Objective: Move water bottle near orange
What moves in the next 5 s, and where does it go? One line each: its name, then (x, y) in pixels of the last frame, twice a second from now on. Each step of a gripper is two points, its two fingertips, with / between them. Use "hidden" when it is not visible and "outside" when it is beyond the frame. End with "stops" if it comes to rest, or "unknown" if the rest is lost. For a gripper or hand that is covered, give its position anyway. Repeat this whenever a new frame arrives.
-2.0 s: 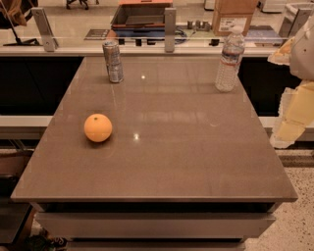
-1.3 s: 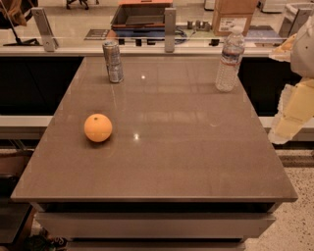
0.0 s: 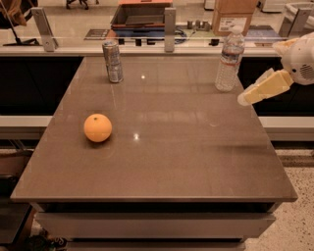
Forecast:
clear plastic water bottle: (230, 61) (230, 61) (230, 61) (230, 61) (230, 61) (230, 61) (229, 61) (217, 61) (214, 61) (212, 60) (208, 57)
robot gripper: (240, 101)/(274, 46) (235, 92)/(274, 48) (226, 86)/(268, 47) (216, 83)/(260, 46) (209, 78)/(252, 43) (205, 75)/(246, 42) (204, 72)/(237, 44) (207, 65)/(220, 51) (207, 63)/(217, 53) (205, 62)/(216, 52) (202, 59)/(213, 49)

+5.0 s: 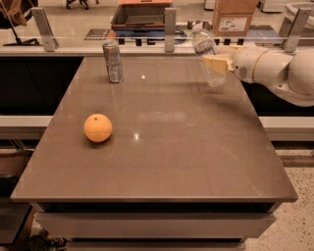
clear plastic water bottle: (208, 57) (207, 50) (204, 50) (196, 57) (177, 69) (156, 77) (142, 86) (141, 96) (141, 106) (141, 112) (140, 113)
robot gripper: (202, 59)/(213, 49) (202, 51)/(213, 42) (199, 53)/(212, 44) (189, 61)/(205, 52) (169, 73)/(187, 64) (147, 82)/(167, 71) (132, 91)/(155, 80) (131, 102)/(154, 91) (131, 111)/(155, 101) (132, 116)/(155, 108) (132, 119)/(154, 111)

